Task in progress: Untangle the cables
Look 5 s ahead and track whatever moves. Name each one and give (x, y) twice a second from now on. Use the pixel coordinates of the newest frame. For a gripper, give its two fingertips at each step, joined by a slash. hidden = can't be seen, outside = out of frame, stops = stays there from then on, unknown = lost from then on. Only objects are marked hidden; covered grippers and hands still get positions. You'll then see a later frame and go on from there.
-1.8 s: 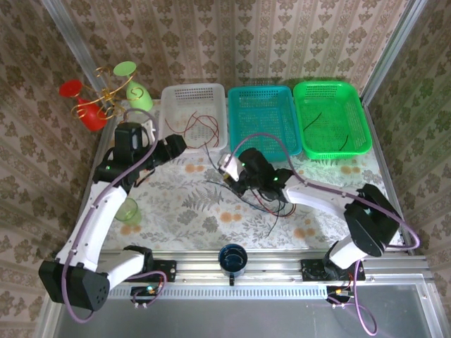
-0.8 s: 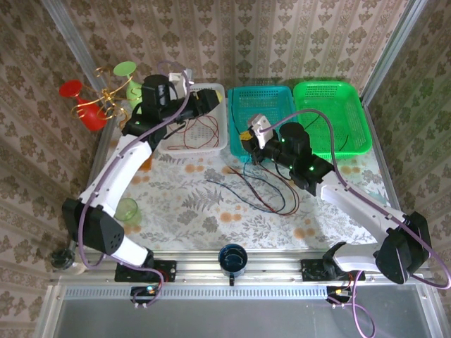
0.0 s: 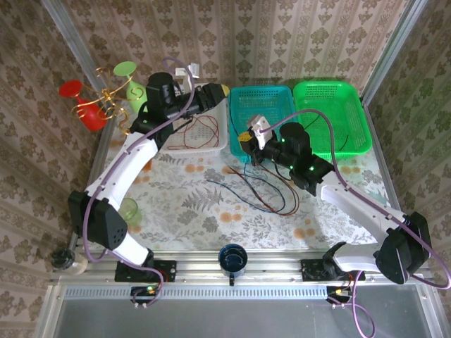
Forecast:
black cable: (244, 146) (244, 146) (244, 146) (242, 147) (239, 148) (237, 149) (236, 149) (236, 149) (239, 144) (246, 129) (248, 112)
blue cable: (243, 148) (243, 148) (243, 148) (241, 148) (239, 149) (236, 149) (235, 149) (235, 149) (237, 144) (238, 131) (224, 114)
robot's left gripper: (223, 94)/(228, 91) (230, 98)/(233, 96) (226, 99)/(230, 97) (226, 95)/(228, 94) (227, 95)/(227, 95) (228, 97)/(228, 97) (228, 97)/(228, 97) (230, 98)/(230, 98) (229, 99)/(229, 99) (219, 73)/(219, 73) (188, 70)/(189, 70)
robot's right gripper: (239, 138)/(240, 138) (239, 139)/(239, 138) (239, 139)/(239, 138) (239, 139)/(239, 138) (239, 139)/(240, 138) (251, 121)/(266, 113) (239, 94)/(246, 97) (232, 95)/(236, 97) (236, 95)/(236, 96) (271, 78)/(271, 78) (304, 69)/(305, 69)

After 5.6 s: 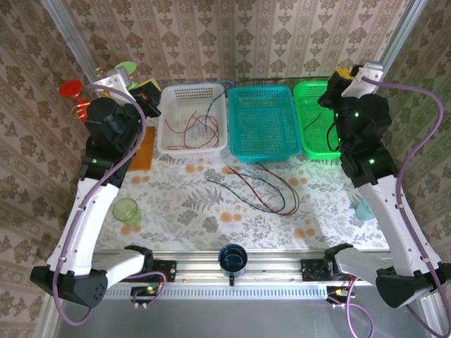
black cable: (250, 92) (265, 93) (280, 95) (288, 100) (297, 107) (345, 140) (365, 103) (370, 68) (364, 62) (335, 115) (331, 127)
blue cable: (208, 95) (196, 104) (183, 113) (166, 122) (159, 129) (134, 143) (170, 141) (178, 145) (180, 142) (181, 140) (182, 145)
robot's left gripper: (152, 82)/(153, 82) (118, 87)/(119, 87) (104, 108)/(104, 107) (93, 125)/(93, 124) (90, 127)/(90, 127) (102, 126)/(102, 126) (142, 108)/(142, 108) (161, 108)/(162, 108) (160, 110)/(160, 110) (158, 103)/(159, 103) (162, 106)/(162, 106)
robot's right gripper: (341, 70)/(341, 70) (373, 72)/(374, 72) (390, 74)/(390, 74) (401, 75)/(402, 75) (411, 82)/(412, 83) (411, 86)/(412, 87) (420, 45)/(420, 45) outside outside (351, 80)/(352, 80) (330, 124)/(331, 124)

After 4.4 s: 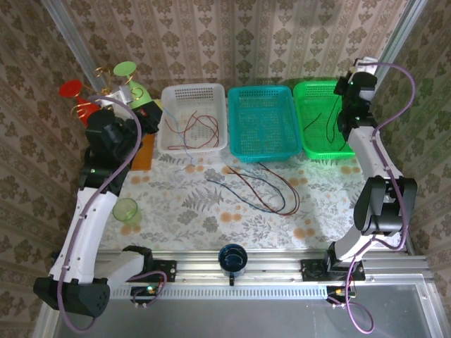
black cable: (335, 113) (331, 124) stops
blue cable: (181, 139) (182, 144) (185, 139) (209, 97) (232, 88) (246, 115) (256, 131) stops
robot's left gripper: (158, 103)/(158, 103) (162, 105)/(162, 105) (158, 91)/(158, 91) (193, 54)/(194, 54) (225, 9)/(225, 9) (256, 70)/(256, 70) (267, 129)/(267, 128) (258, 119)/(272, 118) (224, 116)/(239, 117) (174, 161)/(190, 158) (158, 180)/(171, 173)
robot's right gripper: (355, 72)/(356, 72) (334, 114)/(335, 114) (324, 126)/(337, 132) (331, 102)/(354, 115) (329, 115)/(350, 130) (328, 115)/(349, 130) (327, 116)/(349, 130) (322, 120)/(345, 133) (272, 161)/(292, 159) (234, 194)/(244, 186) (234, 196)/(241, 189)

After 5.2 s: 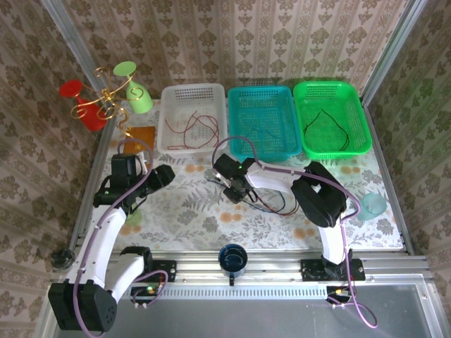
black cable: (254, 193) (254, 193) (247, 173) (247, 155) (246, 151) (245, 151) (245, 151) (246, 150) (246, 149) (249, 153) (249, 153)
blue cable: (254, 194) (254, 194) (248, 174) (247, 156) (246, 152) (245, 153) (245, 153) (246, 151) (247, 151) (249, 154) (249, 154)
robot's left gripper: (158, 181)/(172, 173) (159, 176)/(172, 169) (176, 136)/(188, 132) (211, 107)/(217, 107) (240, 106)/(242, 108) (243, 105)/(244, 106) stops
robot's right gripper: (235, 197)/(240, 191) (235, 196)/(236, 195) (237, 161)/(238, 161) (246, 141)/(246, 140) (246, 139)/(247, 139) (244, 140)/(244, 140) (244, 140)/(245, 140) (245, 138)/(245, 138) (245, 135)/(246, 135) (259, 124)/(265, 123) (245, 104)/(250, 103)

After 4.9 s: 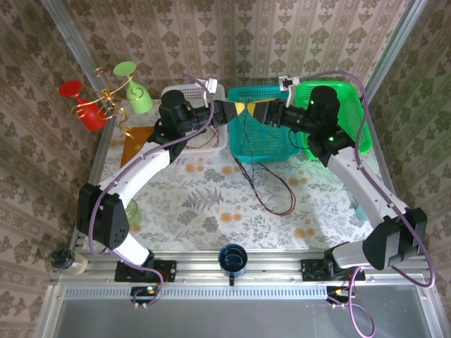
black cable: (249, 153) (249, 153) (249, 153) (255, 152) (262, 151) (260, 153) (258, 154) (258, 155) (258, 155) (258, 156) (254, 150)
blue cable: (249, 154) (249, 154) (249, 154) (256, 153) (263, 153) (260, 154) (259, 155) (259, 156) (259, 156) (259, 157) (254, 151)
robot's left gripper: (243, 106)/(243, 106) (243, 107)/(243, 107) (243, 107)/(243, 107) (239, 108)/(239, 108) (233, 107)/(233, 107) (256, 105)/(262, 111) (261, 110)/(266, 113) (264, 111)/(266, 112) (264, 110)/(266, 112) (264, 110)/(265, 111) (257, 110)/(257, 110)
robot's right gripper: (248, 106)/(254, 105) (244, 102)/(245, 101) (246, 100)/(246, 100) (257, 97)/(257, 97) (273, 93)/(274, 93) (270, 98)/(270, 98) (267, 101)/(268, 101) stops

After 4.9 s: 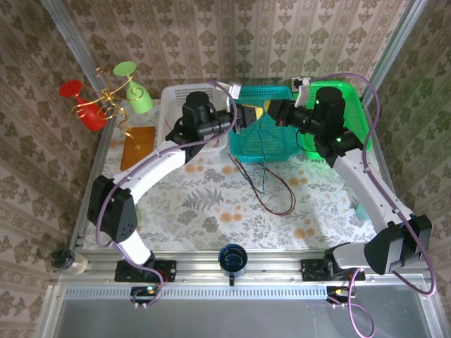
black cable: (258, 156) (240, 123) (246, 116) (263, 81) (275, 81) (293, 90) (321, 95) (350, 100) (358, 103) (343, 111) (328, 119)
blue cable: (259, 158) (237, 126) (240, 120) (224, 89) (200, 97) (183, 115) (180, 135) (178, 154) (187, 167) (194, 171) (202, 176)
robot's left gripper: (261, 111)/(261, 111) (247, 76)/(247, 76) (225, 62)/(225, 62) (185, 68)/(186, 68) (138, 87)/(139, 87) (97, 109)/(97, 109) (80, 120)/(80, 119) (132, 113)/(132, 113) (188, 112)/(188, 112) (208, 115)/(209, 115) (213, 118)/(213, 118)
robot's right gripper: (266, 104)/(266, 104) (272, 75)/(272, 75) (300, 56)/(301, 56) (343, 51)/(343, 51) (377, 57)/(378, 57) (403, 65)/(403, 66) (418, 74)/(419, 74) (402, 69)/(402, 69) outside outside (359, 39)/(360, 39)

